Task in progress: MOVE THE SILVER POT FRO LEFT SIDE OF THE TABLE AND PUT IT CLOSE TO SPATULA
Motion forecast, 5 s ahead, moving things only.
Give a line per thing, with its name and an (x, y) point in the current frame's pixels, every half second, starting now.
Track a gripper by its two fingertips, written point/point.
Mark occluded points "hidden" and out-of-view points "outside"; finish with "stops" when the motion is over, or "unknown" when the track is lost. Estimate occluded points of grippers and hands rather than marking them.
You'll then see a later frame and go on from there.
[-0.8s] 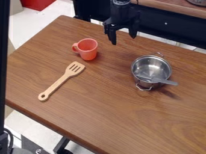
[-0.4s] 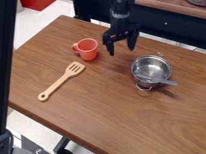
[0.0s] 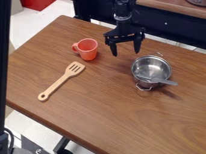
silver pot: (151, 72) (151, 72) (151, 72) (152, 73) (153, 73) (154, 74) (152, 77) (150, 81) (128, 77) (106, 76) (93, 76)
gray utensil: (157, 80) (157, 80) (157, 80) (158, 81) (160, 81) (161, 82) (161, 84) (160, 86) (138, 81) (115, 79) (101, 80)
black robot gripper: (115, 56)/(137, 53) (124, 48)/(143, 52) (125, 53)/(143, 59) (128, 59)/(142, 64) (132, 65)/(140, 68) (135, 71)/(139, 73) (133, 74)/(137, 76) (130, 77)/(134, 79) (108, 76)/(111, 77) (88, 75)/(92, 77) (78, 74)/(82, 76)

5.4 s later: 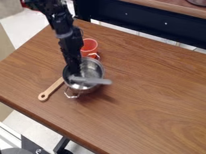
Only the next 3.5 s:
silver pot: (84, 76) (86, 83) (89, 84) stops
gray utensil: (91, 80) (94, 88) (96, 90) stops
black robot gripper: (71, 73)/(75, 76) (74, 77)/(78, 81) (77, 79)/(82, 83) (76, 79)/(85, 85) (74, 71)/(89, 77) (76, 58)/(93, 63) (91, 57)/(111, 61) (108, 61)/(133, 62)

